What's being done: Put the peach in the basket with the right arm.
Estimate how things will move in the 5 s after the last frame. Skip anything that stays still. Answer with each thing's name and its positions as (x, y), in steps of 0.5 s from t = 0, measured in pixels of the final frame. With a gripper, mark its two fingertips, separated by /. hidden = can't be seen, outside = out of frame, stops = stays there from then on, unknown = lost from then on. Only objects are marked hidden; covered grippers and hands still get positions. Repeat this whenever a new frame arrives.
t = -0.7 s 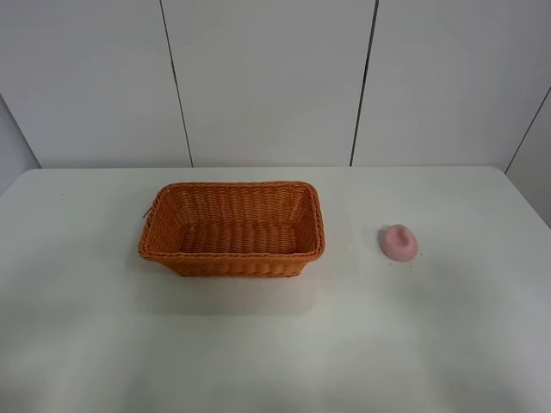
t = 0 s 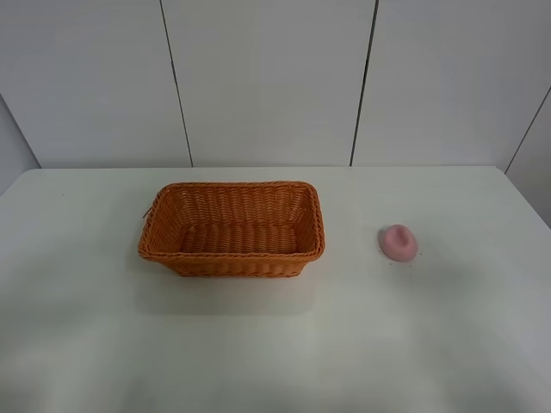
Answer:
pink peach: (399, 243) (399, 243) (399, 243) (399, 243) (399, 243) (399, 243) (401, 234) (408, 200) (414, 165) (365, 152) (281, 168)
black gripper: outside outside (412, 215)/(467, 211) (386, 207)/(439, 199) (383, 221)/(432, 214) (379, 235)/(425, 229) (380, 237)/(420, 231) (394, 201)/(421, 194) (408, 165)/(422, 157) (359, 152)/(372, 143) (275, 167)/(285, 158)

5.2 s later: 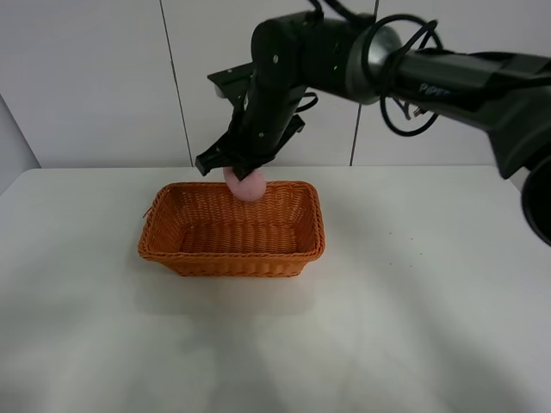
pink peach: (245, 181) (241, 220) (240, 229) stops
black gripper: (240, 179)/(249, 170) (222, 221)/(242, 210) (232, 198)/(264, 185) (249, 159)/(294, 144) (294, 139)/(346, 127) (361, 133)/(415, 127) (424, 148)/(484, 145) (456, 187)/(528, 182) outside outside outside

